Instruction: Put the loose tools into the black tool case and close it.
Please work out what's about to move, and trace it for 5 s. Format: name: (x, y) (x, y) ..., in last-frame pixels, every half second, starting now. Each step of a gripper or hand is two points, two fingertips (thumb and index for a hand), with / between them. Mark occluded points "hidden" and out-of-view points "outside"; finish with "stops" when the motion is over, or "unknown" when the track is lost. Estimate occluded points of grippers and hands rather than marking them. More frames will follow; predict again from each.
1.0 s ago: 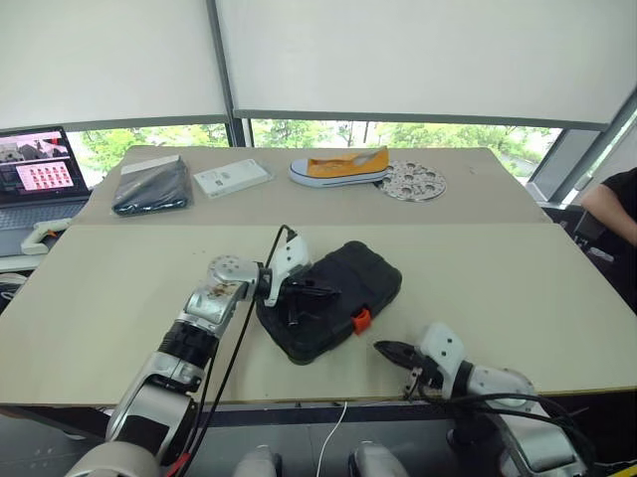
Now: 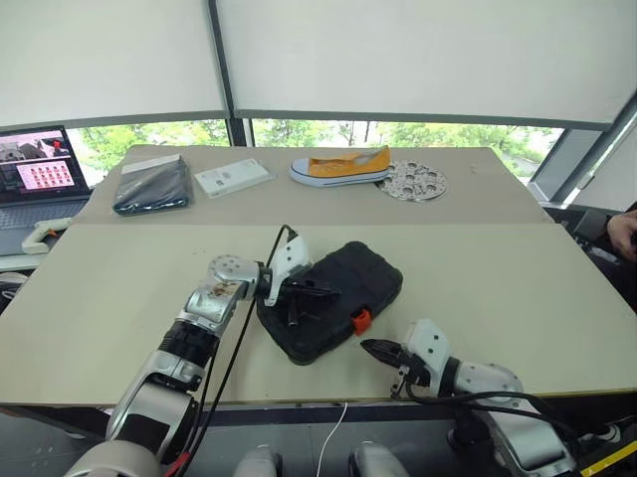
right gripper: (360, 342)/(360, 345) (360, 331)/(360, 334) (357, 328)/(357, 331) (361, 332)/(361, 335) (359, 326)/(359, 329) stops
human hand: (633, 241)/(632, 259) (583, 386)/(592, 398) (586, 415)/(591, 430) (611, 413)/(614, 444) outside (627, 389)/(635, 413) (604, 404)/(610, 435) (597, 405)/(604, 437) (598, 402)/(605, 434) (600, 403)/(606, 435) (594, 401)/(601, 433)

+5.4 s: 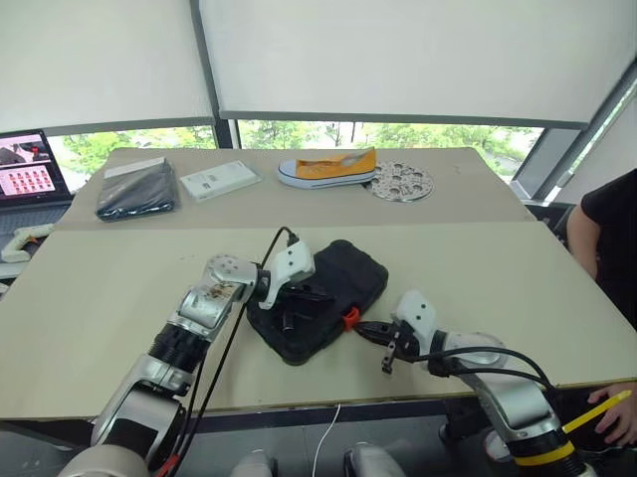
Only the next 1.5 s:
left gripper: (334, 297)/(326, 300) (334, 300)/(326, 302) (284, 282)/(286, 300) (221, 268)/(235, 304)
right gripper: (352, 324)/(352, 327) (348, 325)/(348, 329) (385, 324)/(382, 332) (426, 315)/(416, 335)
human hand: (588, 399)/(596, 430) (586, 396)/(594, 427) (603, 396)/(612, 419) outside

